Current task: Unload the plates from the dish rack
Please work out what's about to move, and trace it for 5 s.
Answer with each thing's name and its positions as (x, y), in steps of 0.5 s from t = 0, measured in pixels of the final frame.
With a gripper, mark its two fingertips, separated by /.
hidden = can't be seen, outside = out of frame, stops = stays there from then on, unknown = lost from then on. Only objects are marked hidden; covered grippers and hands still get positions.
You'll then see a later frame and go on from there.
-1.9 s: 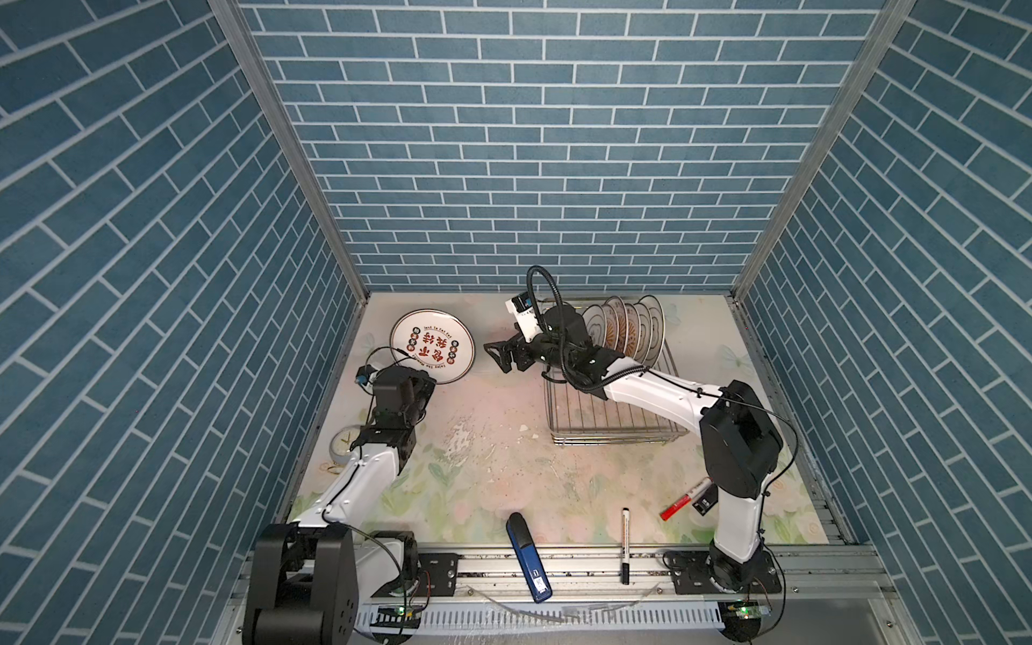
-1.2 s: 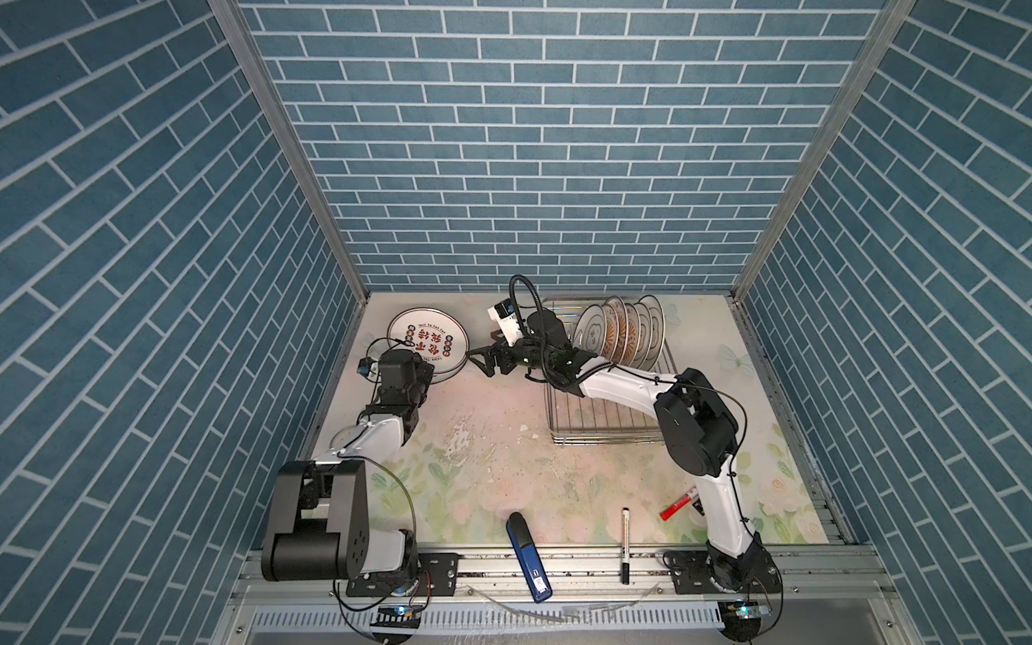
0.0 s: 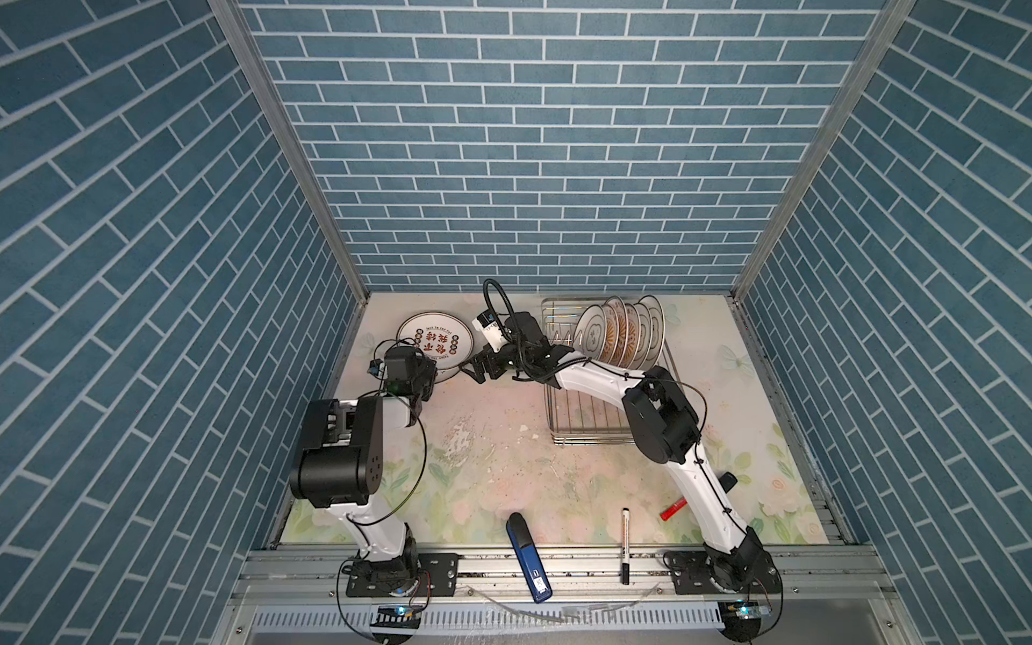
robot's left gripper: (429, 365)/(430, 362) (427, 372)/(427, 369) (425, 375)/(426, 370) (420, 378)/(423, 365) (414, 384)/(420, 367) (413, 379)/(420, 363) (409, 365)/(428, 333) (434, 354)/(465, 335) (477, 351)/(512, 353) (494, 356)/(526, 368) (519, 360)/(549, 376)
robot's right gripper: (458, 367)/(482, 350) (455, 372)/(479, 353) (456, 373)/(480, 355) (457, 371)/(482, 353) (457, 371)/(483, 353) (461, 377)/(487, 359) (467, 367)/(493, 346) (499, 354)/(530, 331) (540, 327)/(581, 308) (575, 322)/(616, 309) (618, 313)/(662, 309)

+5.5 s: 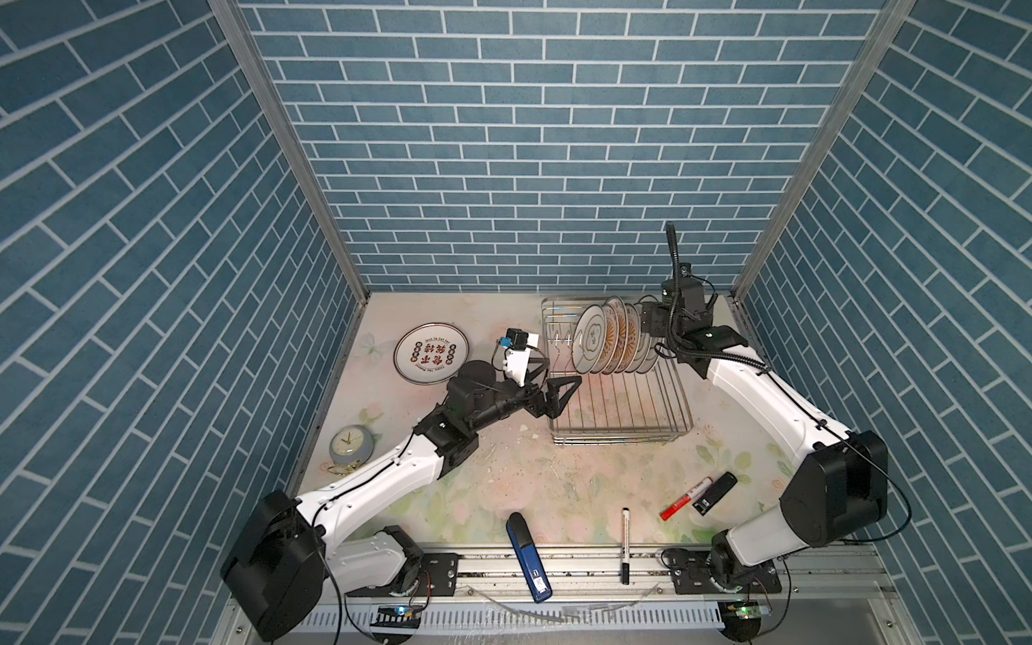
larger white plate with black emblem: (650, 334) (650, 334) (650, 334) (650, 334) (650, 334) (652, 331) (659, 322) (668, 313) (663, 310) (633, 319) (608, 331)
robot's right gripper: (651, 309)/(694, 311) (661, 312)/(685, 314) (658, 322)/(671, 323) (660, 326)/(665, 326) (660, 322)/(664, 322) (661, 318)/(664, 318) (672, 306)/(676, 305) (688, 298)/(693, 298) (689, 307)/(694, 307) (663, 317)/(666, 317) (639, 324)/(641, 324)

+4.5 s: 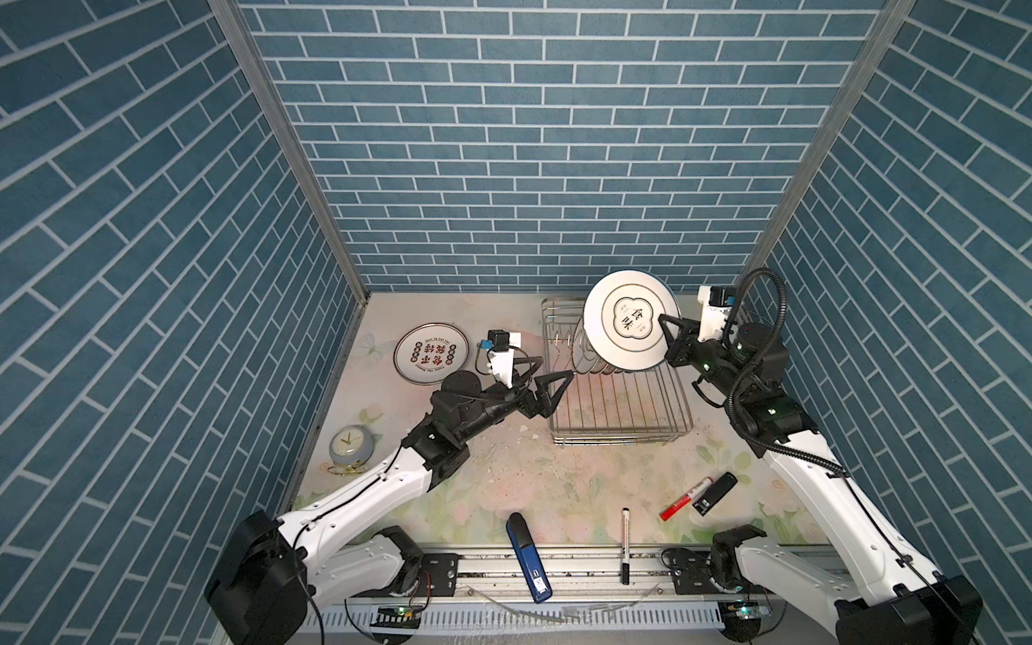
larger white plate with black emblem: (630, 319) (606, 332) (599, 337) (599, 337) (600, 337) (584, 338) (567, 340) (527, 344) (497, 353) (489, 365) (493, 368)
robot's left gripper: (544, 360)/(572, 374) (543, 358)/(569, 365) (555, 357)/(563, 358) (563, 355)/(566, 355) (563, 353)/(565, 353) (560, 359)/(562, 359) (534, 359)/(536, 358) (500, 365)/(502, 364) (470, 379)/(472, 377) (473, 396)/(475, 394) (477, 398)/(478, 396)
robot's right gripper: (660, 317)/(664, 317) (638, 325)/(640, 325) (630, 328)/(632, 328) (630, 329)/(632, 328) (628, 330)/(630, 329) (619, 334)/(639, 333) (606, 341)/(633, 331) (551, 365)/(581, 340) (523, 371)/(553, 343) (512, 364)/(542, 339) (511, 362)/(541, 337)

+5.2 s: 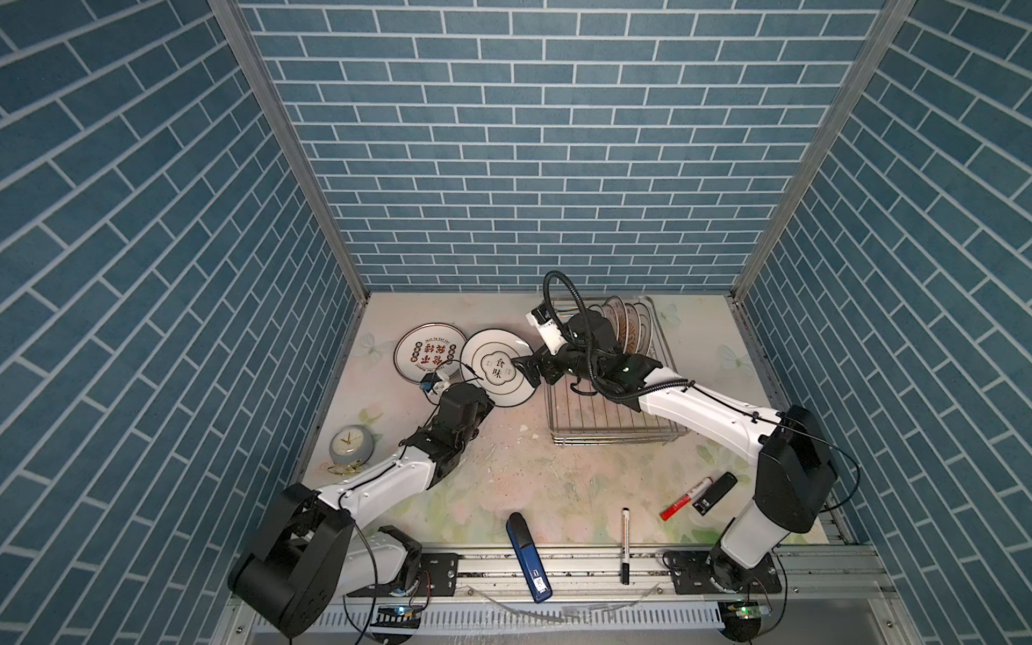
robot's left gripper: (482, 392)/(483, 390) (485, 391)/(487, 388) (484, 398)/(486, 396) (491, 396)/(492, 394) (488, 399)/(490, 396) (485, 404)/(487, 400) (481, 408)/(484, 402) (472, 409)/(481, 393) (458, 395)/(481, 367) (500, 365)/(533, 362) (532, 363)/(560, 372)
robot's right gripper: (512, 362)/(542, 336) (518, 375)/(545, 347) (516, 373)/(543, 345) (519, 372)/(545, 346) (519, 374)/(545, 348) (522, 383)/(546, 357) (522, 384)/(547, 358) (528, 379)/(555, 353) (560, 344)/(596, 326) (619, 318)/(660, 316) (649, 322)/(684, 328)

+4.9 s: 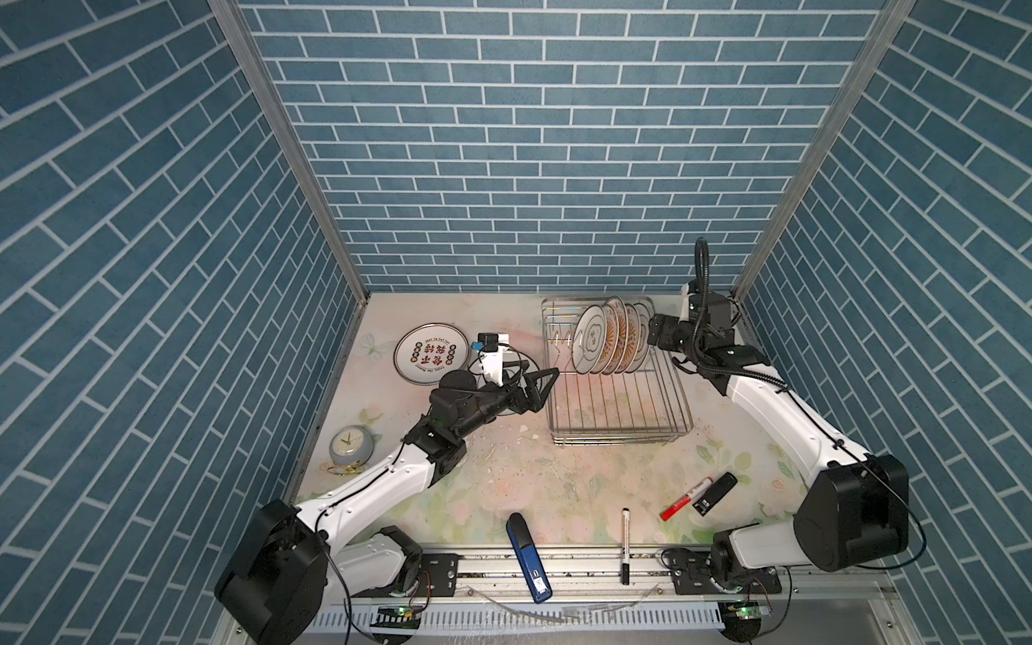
robot's right gripper: (650, 322)/(686, 328) (648, 326)/(668, 329) (646, 325)/(654, 326) (648, 320)/(653, 321) (646, 318)/(651, 319) (645, 324)/(650, 324) (647, 323)/(650, 323) (655, 314)/(659, 314) (671, 308)/(675, 308) (687, 307)/(691, 307) (665, 311)/(668, 310)

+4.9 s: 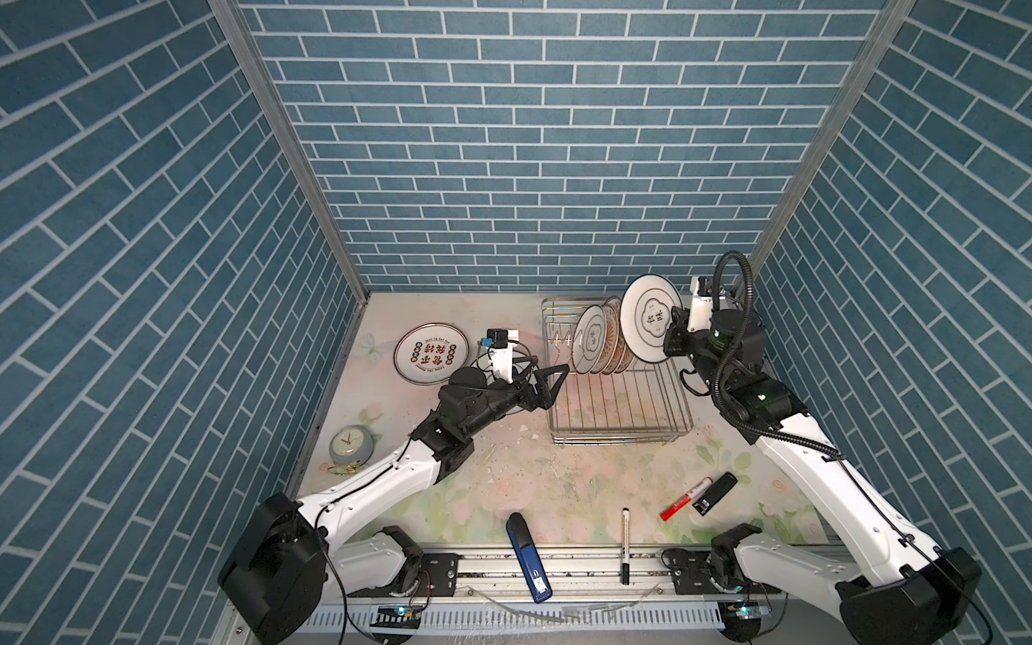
smaller white plate with black emblem: (651, 319) (611, 326) (589, 334) (586, 335) (582, 337) (572, 343) (549, 345) (522, 345) (504, 351) (495, 362) (494, 372)
robot's left gripper: (538, 358)/(568, 368) (542, 362)/(569, 372) (547, 360)/(561, 364) (551, 359)/(556, 360) (553, 356)/(555, 356) (549, 363)/(550, 362) (524, 364)/(526, 363) (497, 372)/(500, 370) (484, 376)/(485, 375) (477, 385)/(478, 383) (479, 396)/(481, 394)
robot's right gripper: (672, 309)/(676, 309) (638, 314)/(640, 313) (617, 320)/(618, 319) (611, 323)/(612, 322) (611, 322)/(612, 321) (602, 329)/(617, 323) (586, 345)/(611, 331) (551, 378)/(573, 350) (540, 372)/(563, 346) (521, 365)/(546, 341) (506, 360)/(533, 338)

